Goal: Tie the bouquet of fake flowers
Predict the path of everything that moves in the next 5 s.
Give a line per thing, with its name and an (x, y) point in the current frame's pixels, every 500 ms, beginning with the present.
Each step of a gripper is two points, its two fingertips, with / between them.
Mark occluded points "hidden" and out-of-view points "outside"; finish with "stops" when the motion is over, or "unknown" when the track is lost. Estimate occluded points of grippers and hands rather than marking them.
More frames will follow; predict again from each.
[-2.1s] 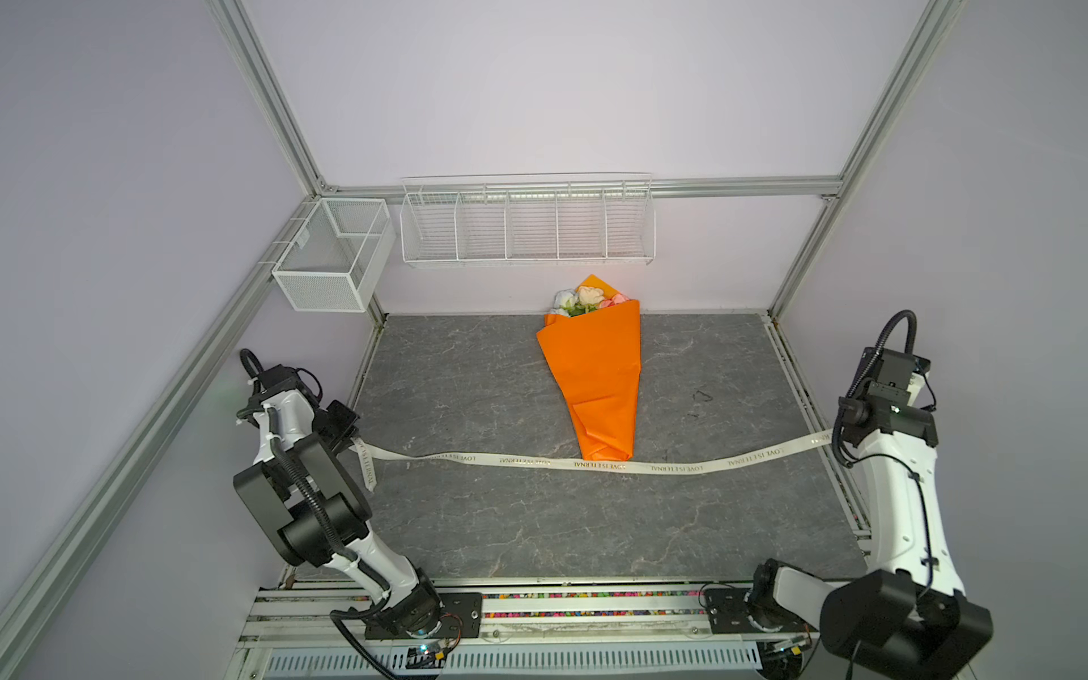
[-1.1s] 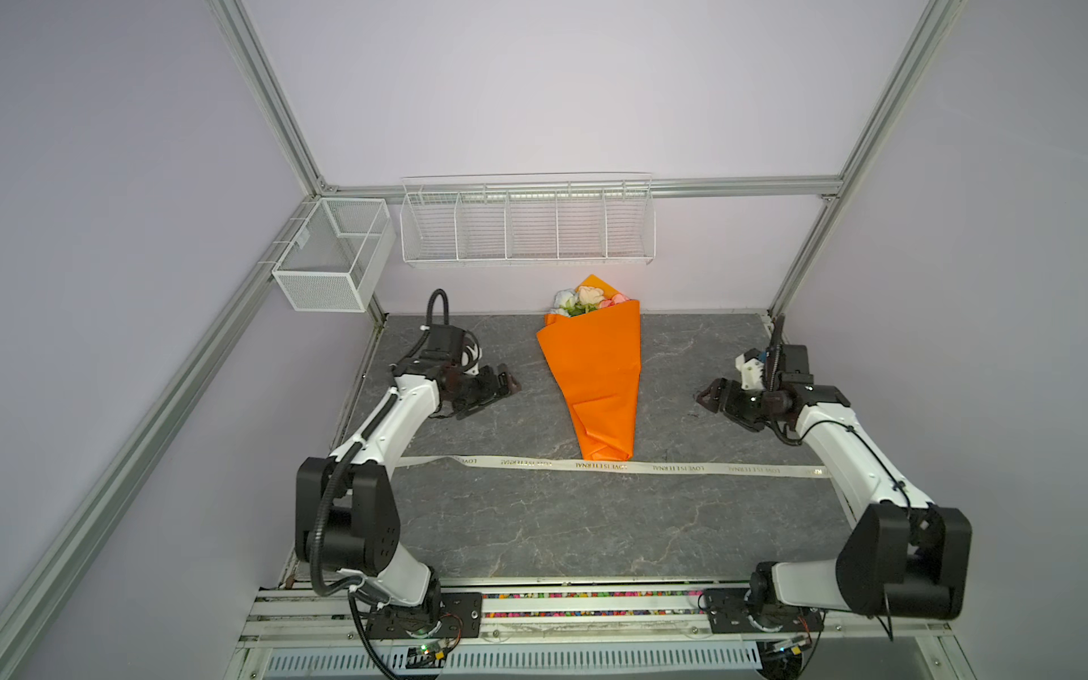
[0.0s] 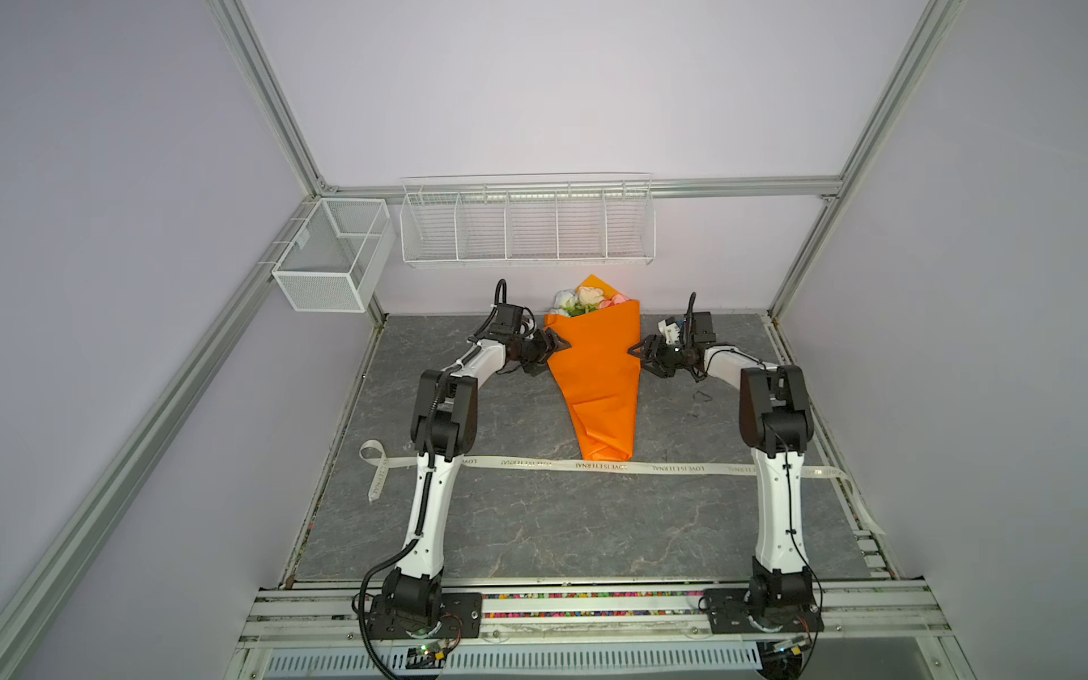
orange-wrapped flower bouquet: (597, 362) (600, 362) (599, 364) (600, 381) (590, 430) stops
cream printed ribbon: (605, 466) (605, 466) (605, 466) (605, 467) (605, 467) (605, 460) (605, 450) (605, 442) stops
robot's left gripper: (556, 365)/(572, 347) (574, 359)/(583, 348) (578, 355)/(579, 355) (576, 362)/(576, 362) (563, 407)/(563, 407) (559, 435)/(560, 435) (569, 413)/(570, 412) (570, 410)/(570, 410) (568, 421)/(568, 421) (565, 418)/(566, 418) (559, 417)/(571, 408)
robot's right gripper: (628, 351)/(639, 363) (614, 346)/(620, 356) (617, 352)/(618, 353) (621, 359)/(622, 359) (613, 404)/(613, 405) (610, 437)/(610, 437) (617, 411)/(617, 411) (618, 408)/(619, 408) (617, 421)/(618, 421) (619, 418)/(620, 418) (622, 413)/(627, 417)

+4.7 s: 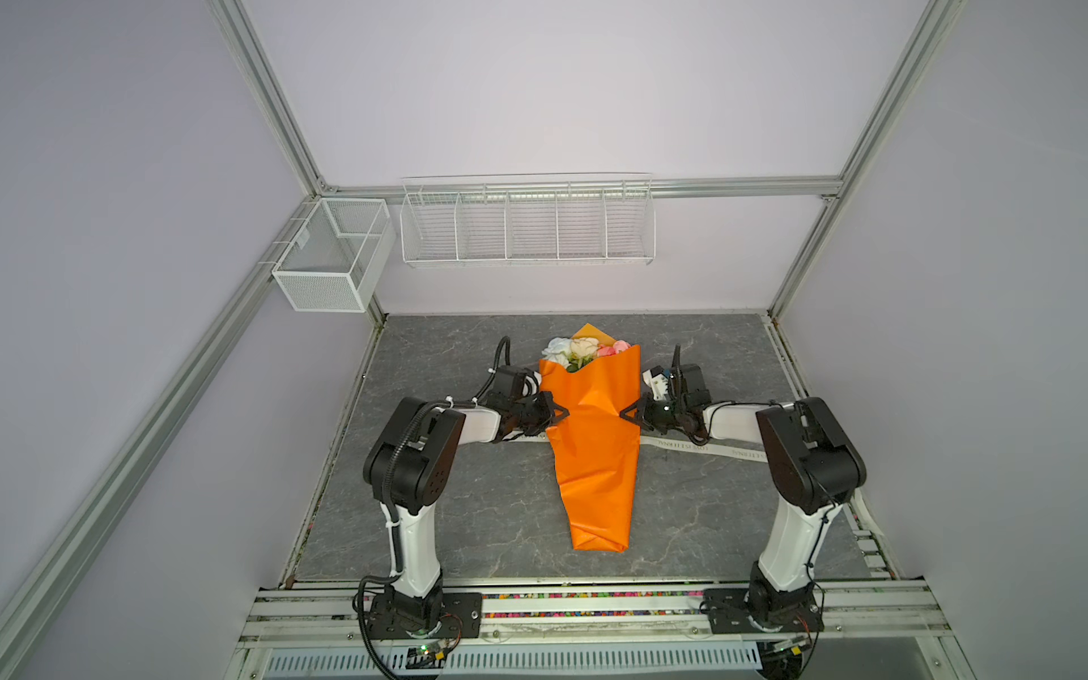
cream printed ribbon: (605, 440) (605, 440) (605, 440) (605, 440) (605, 439) (605, 439) (605, 439) (605, 440) (605, 440) (586, 437) (558, 433)
robot's left gripper: (566, 414)/(567, 414) (547, 419)/(568, 405) (477, 431)/(511, 410) (434, 463)/(458, 431) (449, 442)/(459, 419) (459, 427)/(459, 426) (453, 416)/(453, 415) (456, 412)/(456, 411) (468, 416)/(469, 415) (469, 406)/(470, 406) (487, 391)/(488, 391)
robot's right gripper: (620, 414)/(621, 415) (630, 413)/(645, 422) (695, 417)/(719, 430) (729, 436)/(756, 453) (738, 449)/(759, 466) (740, 452)/(758, 471) (762, 452)/(781, 473) (779, 452)/(799, 472) (791, 459)/(793, 460) (770, 411)/(771, 411) (632, 368)/(633, 368)

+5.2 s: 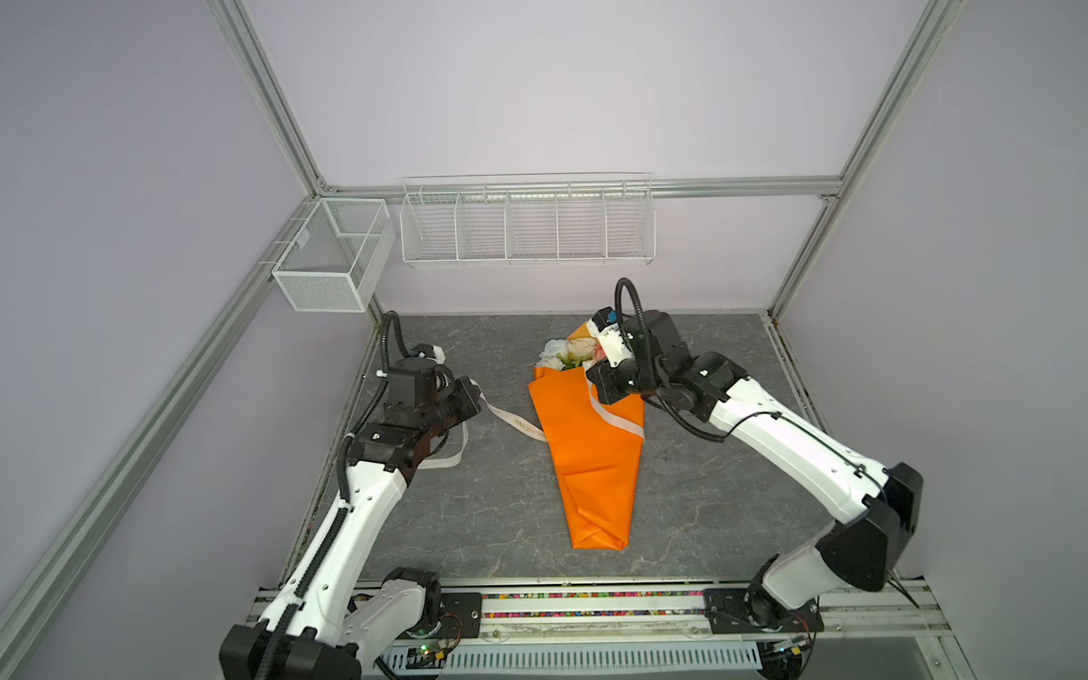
cream printed ribbon: (541, 432) (537, 432) (530, 432) (546, 435) (562, 437) (568, 439) (568, 440) (568, 440) (568, 440) (569, 437) (571, 432)
robot's left gripper: (476, 390)/(477, 390) (469, 391)/(470, 391) (488, 396)/(489, 395) (517, 388)/(518, 388) (597, 386)/(597, 387) (603, 397)/(603, 397) (588, 401)/(588, 401) (586, 405)/(586, 406) (583, 403)/(584, 404) (582, 405)/(582, 405) (551, 389)/(552, 389)
robot's right gripper: (588, 374)/(589, 373) (570, 380)/(571, 379) (511, 399)/(513, 398) (544, 425)/(556, 418) (637, 408)/(654, 407) (604, 412)/(616, 398) (570, 415)/(575, 392) (561, 417)/(566, 399) (560, 430)/(563, 409) (552, 421)/(552, 413) (597, 383)/(598, 383)

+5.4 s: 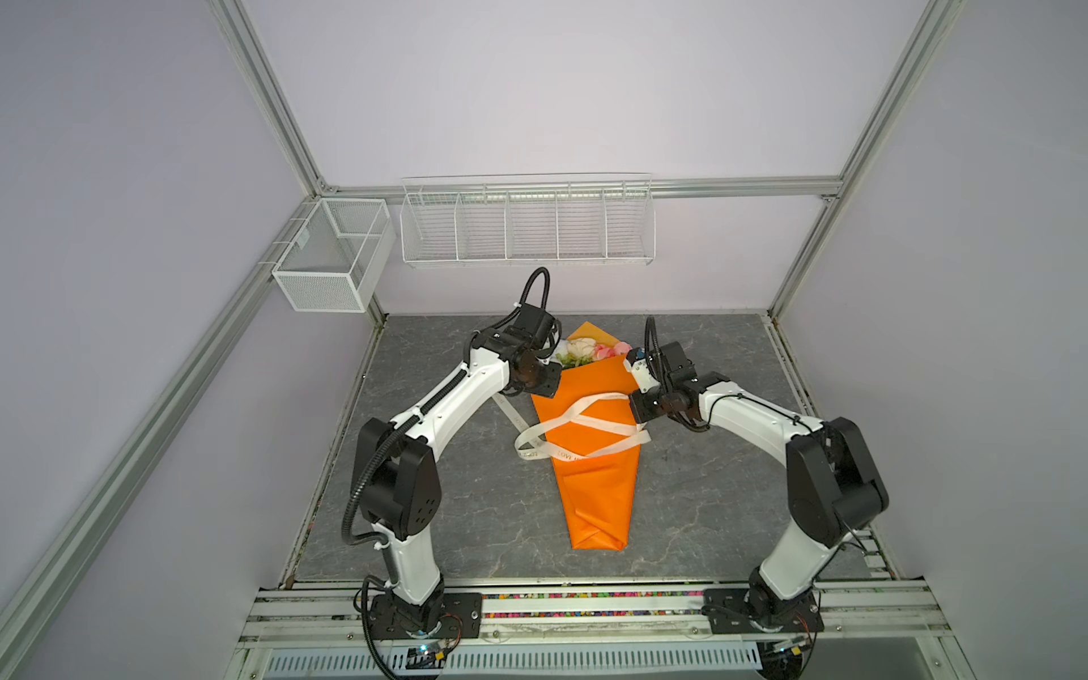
robot's left gripper: (541, 384)/(558, 388) (582, 432)/(598, 444) (579, 447)/(594, 461) (584, 455)/(585, 456) (592, 436)/(592, 437) (591, 421)/(591, 421) (588, 419)/(588, 420) (590, 420)/(590, 420) (568, 418)/(587, 425) (488, 419)/(512, 415) (494, 420)/(517, 415)
robot's right gripper: (630, 406)/(631, 405) (626, 411)/(628, 411) (623, 412)/(624, 411) (620, 412)/(622, 412) (611, 413)/(613, 413) (606, 431)/(616, 430) (637, 421)/(654, 424) (613, 438)/(628, 440) stops

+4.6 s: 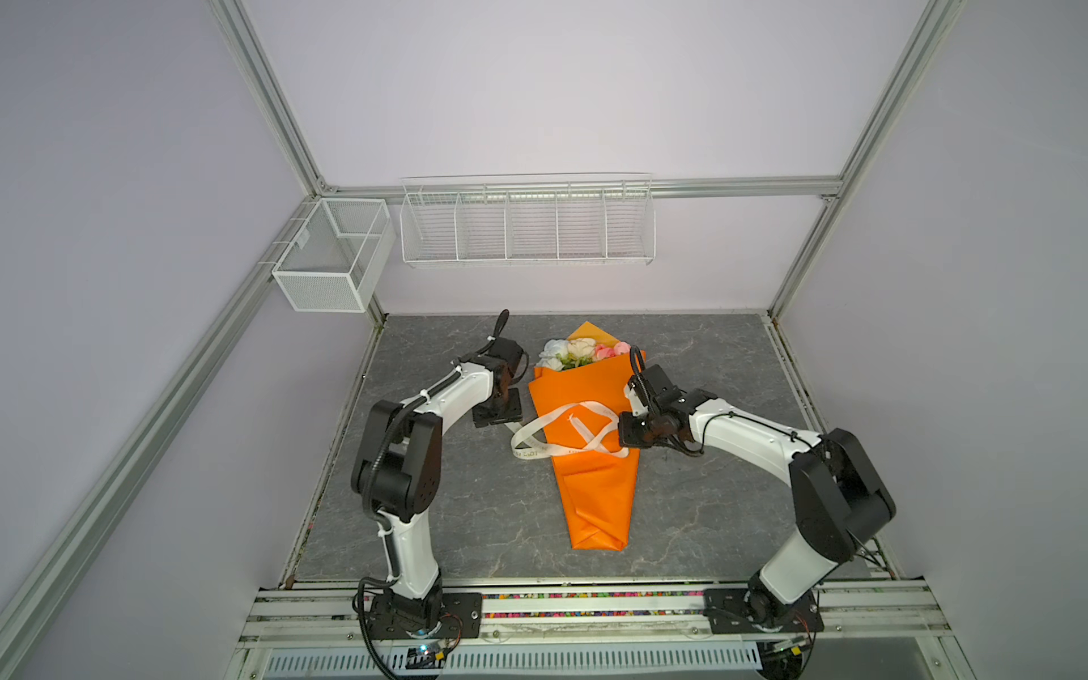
orange-wrapped flower bouquet: (593, 428) (593, 428) (593, 428) (593, 428) (593, 428) (593, 430) (593, 436) (593, 441) (624, 437) (634, 432) (634, 432)
cream printed ribbon: (575, 433) (575, 433) (575, 433) (578, 432) (584, 430) (590, 432) (595, 440) (601, 449) (626, 452) (637, 450) (637, 450)
robot's left gripper: (489, 423)/(513, 419) (495, 423)/(517, 419) (506, 422)/(520, 420) (513, 419)/(514, 419) (485, 407)/(486, 407) (430, 426)/(431, 426) (412, 455)/(413, 454) (391, 475)/(391, 474) (357, 494)/(357, 493) (455, 432)/(469, 422) (590, 448)/(608, 463)
robot's right gripper: (620, 439)/(621, 439) (619, 438)/(620, 438) (619, 437)/(620, 438) (623, 438)/(624, 438) (657, 432)/(658, 432) (720, 429)/(721, 429) (753, 431)/(754, 431) (781, 434)/(782, 434) (833, 424)/(835, 424) (809, 414)/(811, 415) (805, 412)/(807, 413)

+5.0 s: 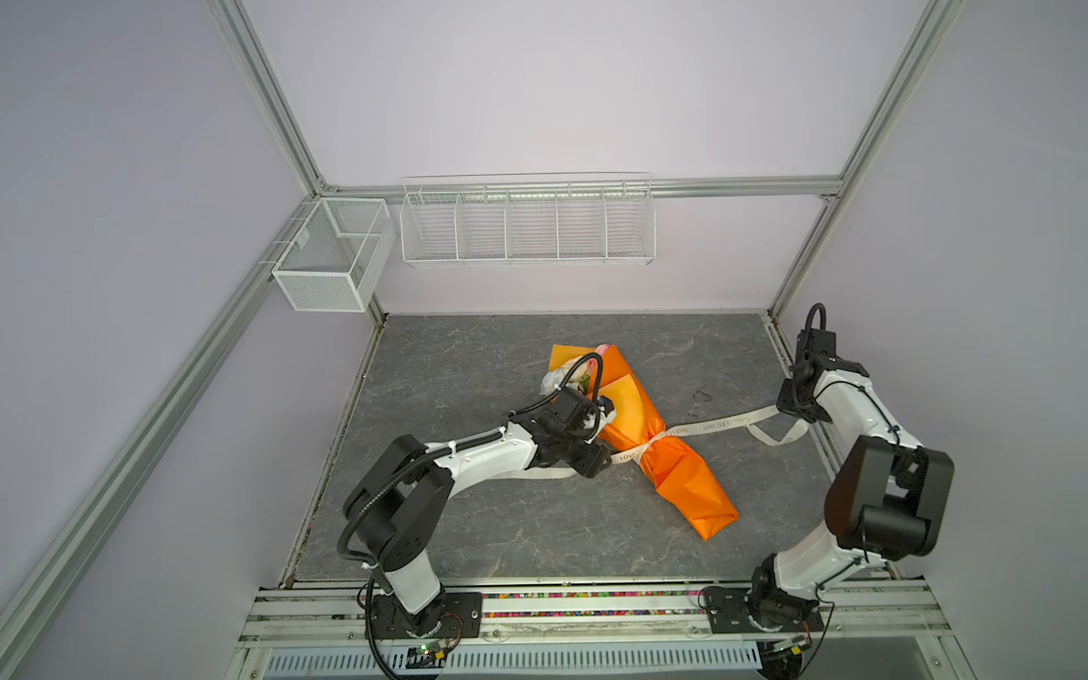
orange-wrapped flower bouquet: (634, 432) (634, 432) (613, 437) (579, 421) (569, 418) (572, 419) stops
cream printed ribbon: (637, 450) (637, 450) (614, 444) (586, 433) (575, 432) (567, 432) (560, 432) (554, 432) (555, 432) (560, 430) (572, 431)
robot's left gripper: (590, 448)/(608, 463) (611, 456)/(616, 463) (560, 441)/(561, 441) (499, 436)/(500, 436) (493, 435)/(494, 435) (497, 426)/(510, 424) (491, 428)/(508, 423) (498, 450)/(519, 442) (503, 447)/(519, 442) (517, 441)/(518, 441) (520, 407)/(521, 407)
robot's right gripper: (805, 412)/(807, 413) (804, 412)/(805, 413) (803, 418)/(804, 418) (790, 432)/(791, 432) (771, 423)/(781, 426) (696, 393)/(717, 400) (579, 437)/(603, 439) (592, 452)/(608, 452) (602, 425)/(625, 426) (645, 433)/(670, 438) (687, 416)/(714, 428)

